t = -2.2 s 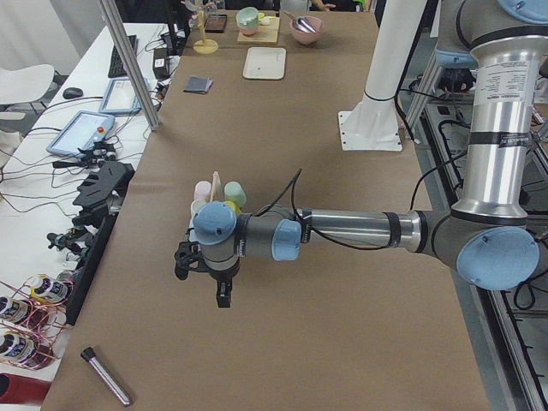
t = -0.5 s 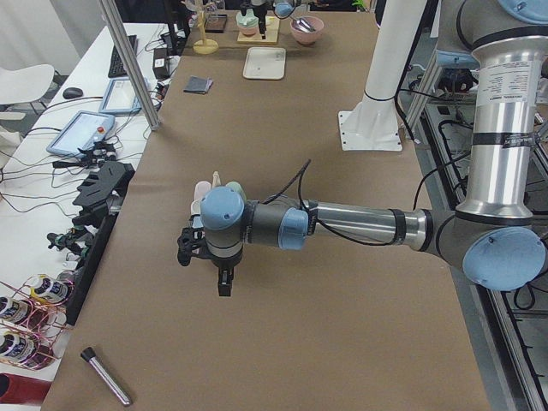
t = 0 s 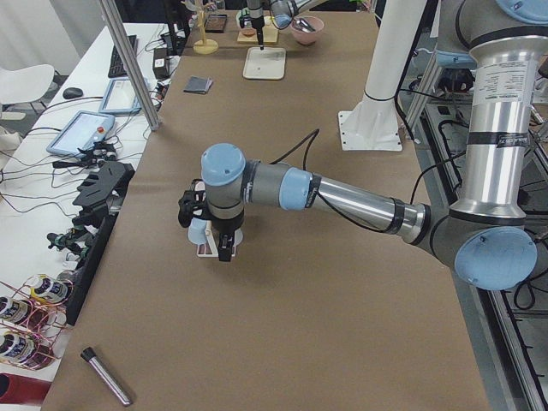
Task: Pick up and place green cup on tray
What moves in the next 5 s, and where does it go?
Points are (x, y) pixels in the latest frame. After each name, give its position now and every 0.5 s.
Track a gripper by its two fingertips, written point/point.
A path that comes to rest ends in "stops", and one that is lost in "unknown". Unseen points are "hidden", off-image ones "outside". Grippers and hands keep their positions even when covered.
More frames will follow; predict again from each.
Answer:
left gripper: (224, 261)/(225, 258) (225, 195)/(220, 190) (238, 166)/(226, 158) (258, 160)/(238, 147) (263, 169)/(245, 152) (262, 184)/(249, 164) (260, 196)/(251, 174) (257, 200)/(248, 178) (253, 203)/(244, 182) (247, 204)/(239, 183) (242, 204)/(235, 183)
right gripper: (261, 50)/(261, 47) (261, 52)/(261, 49) (263, 51)/(263, 49) (266, 49)/(266, 47) (268, 49)/(268, 46) (268, 49)/(268, 47) (269, 50)/(269, 47) (269, 49)/(269, 47) (270, 48)/(270, 46) (268, 45)/(268, 42) (266, 39)/(266, 36)

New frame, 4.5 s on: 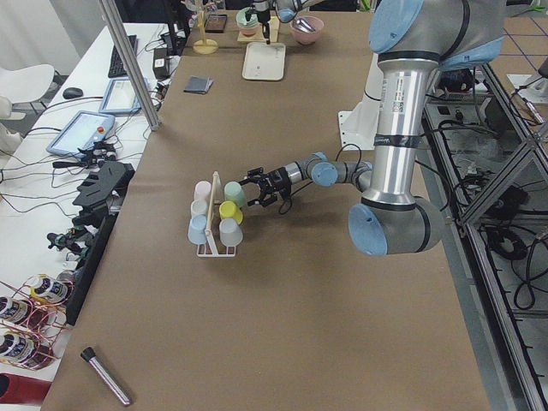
green cup: (235, 194) (235, 194) (235, 194) (235, 192) (235, 188) (234, 183) (233, 171) (231, 157) (231, 143) (242, 134) (253, 123)
cream tray: (264, 62) (260, 55) (255, 53) (253, 63) (254, 80) (254, 97) (260, 110) (266, 123) (272, 135) (271, 141) (271, 141)
left gripper: (247, 204)/(239, 183) (242, 204)/(235, 183) (238, 204)/(233, 184) (237, 202)/(233, 183) (236, 197)/(232, 179) (235, 193)/(231, 175) (234, 181)/(229, 161) (234, 167)/(227, 146) (234, 152)/(225, 132) (242, 131)/(235, 126) (250, 125)/(251, 117)
right gripper: (268, 45)/(268, 42) (266, 39)/(266, 36) (261, 39)/(261, 36) (258, 48)/(258, 46) (258, 63)/(258, 60) (258, 77)/(258, 74) (263, 89)/(263, 87) (269, 101)/(269, 98) (274, 112)/(274, 109) (275, 116)/(275, 113) (268, 109)/(268, 106)

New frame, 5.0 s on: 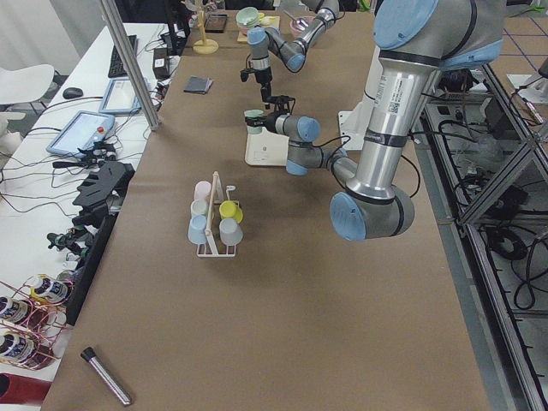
green cup: (254, 122) (261, 121) (266, 121) (265, 128) (265, 129) (265, 129) hidden hidden hidden hidden hidden
left gripper: (251, 124)/(253, 116) (256, 125)/(263, 117) (260, 126)/(272, 118) (259, 132)/(271, 125) (258, 132)/(271, 125) (256, 133)/(272, 124) (247, 130)/(261, 121) (231, 123)/(238, 117) (215, 117)/(215, 112) (199, 152)/(198, 148) (183, 197)/(183, 193)
right gripper: (267, 109)/(267, 105) (265, 93)/(265, 90) (264, 76)/(264, 73) (272, 50)/(272, 47) (276, 35)/(276, 33) (280, 23)/(280, 21) (283, 18)/(283, 15) (285, 15)/(285, 13) stops

